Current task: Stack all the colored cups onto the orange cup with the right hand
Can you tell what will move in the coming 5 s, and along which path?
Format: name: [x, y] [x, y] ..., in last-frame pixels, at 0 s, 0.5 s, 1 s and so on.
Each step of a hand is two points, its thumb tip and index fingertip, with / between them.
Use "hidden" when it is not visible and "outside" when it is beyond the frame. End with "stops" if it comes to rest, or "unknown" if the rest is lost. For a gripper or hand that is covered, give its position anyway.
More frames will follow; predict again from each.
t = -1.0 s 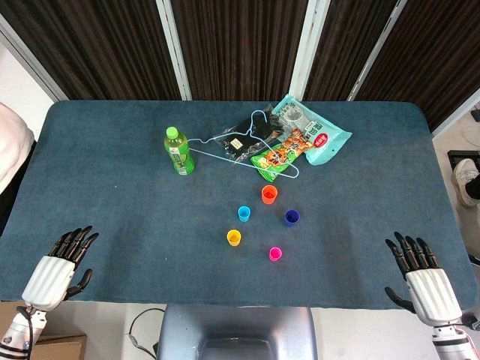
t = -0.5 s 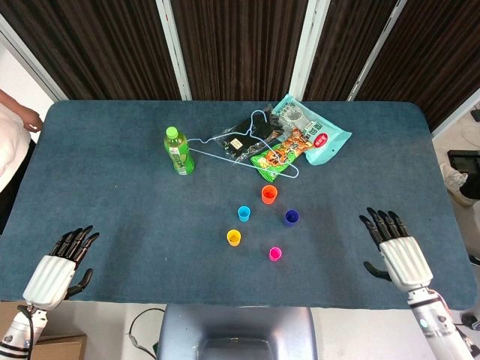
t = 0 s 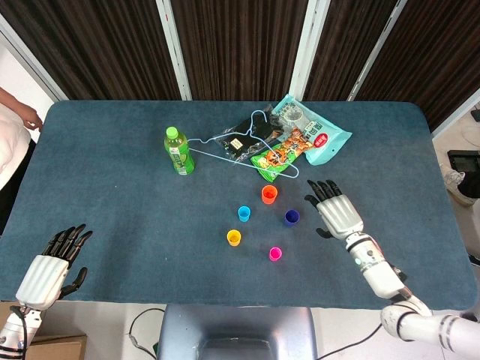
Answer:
dark blue cup: [291, 218] [291, 218] [290, 213] [280, 192] [279, 194] [281, 198] hidden [281, 198] [281, 198] hidden [281, 198]
orange cup: [269, 194] [269, 194] [269, 194] [269, 194] [275, 198] [281, 200] hidden [281, 200] stops
yellow cup: [234, 238] [234, 238] [234, 238] [234, 238] [234, 238] [234, 238] [234, 238] [234, 238] [233, 237] [271, 191] [283, 193]
left robot hand: [85, 268]/[92, 232] [83, 268]/[89, 231] stops
right robot hand: [317, 229]/[305, 198] [293, 227]/[286, 205] [292, 220]/[288, 203] [282, 200]/[280, 183] [277, 198]/[273, 175] [274, 205]/[265, 169] [258, 227]/[243, 196] [244, 244]/[229, 220] [237, 242]/[229, 227] [273, 198]/[271, 181] [286, 201]/[283, 184]

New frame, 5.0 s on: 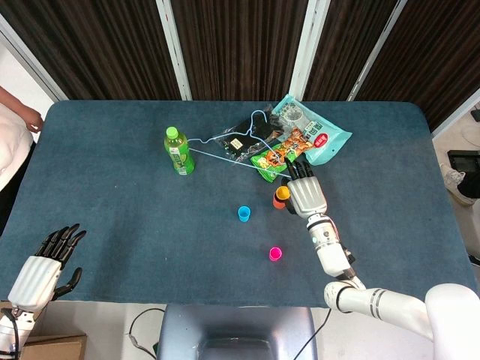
light blue cup: [244, 214] [244, 214] [244, 214] [245, 213] [260, 194] [285, 191] [281, 196] stops
pink cup: [275, 254] [275, 254] [275, 254] [275, 254] [275, 254] [275, 254] [275, 254] [275, 254] [275, 254] [276, 254] [272, 222]
right robot hand: [286, 201]/[283, 184] [279, 210]/[270, 178] [251, 223]/[241, 200] [247, 219]/[243, 204] [262, 201]/[259, 185] [286, 198]/[284, 182] [283, 213]/[276, 192] [286, 257]/[267, 226] [284, 263]/[268, 240] [279, 261]/[270, 245] [274, 229]/[269, 214]

